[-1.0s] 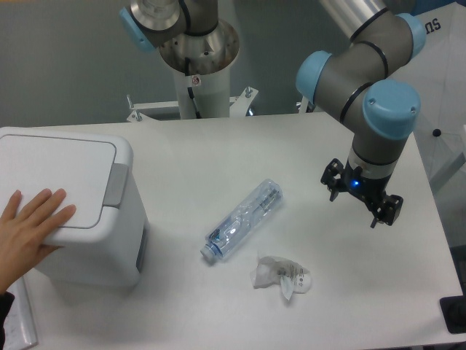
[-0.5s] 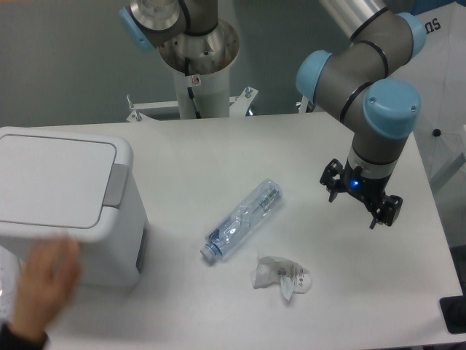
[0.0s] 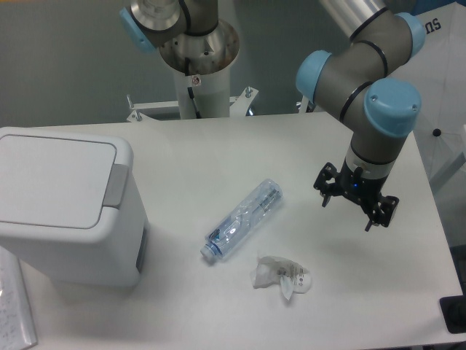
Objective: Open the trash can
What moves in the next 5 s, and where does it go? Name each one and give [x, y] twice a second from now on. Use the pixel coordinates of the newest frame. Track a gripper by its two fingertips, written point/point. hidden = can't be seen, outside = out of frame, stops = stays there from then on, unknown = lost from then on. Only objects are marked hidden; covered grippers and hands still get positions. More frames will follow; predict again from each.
gripper: [368, 228]/[328, 206] [364, 232]/[319, 214] [321, 231]/[272, 220] [246, 220]/[193, 209] [177, 210]/[124, 194] [178, 215]/[125, 199] [178, 215]/[125, 200] [168, 213]/[115, 195] [169, 212]/[117, 195] [171, 214]/[117, 196] [266, 220]/[210, 206]

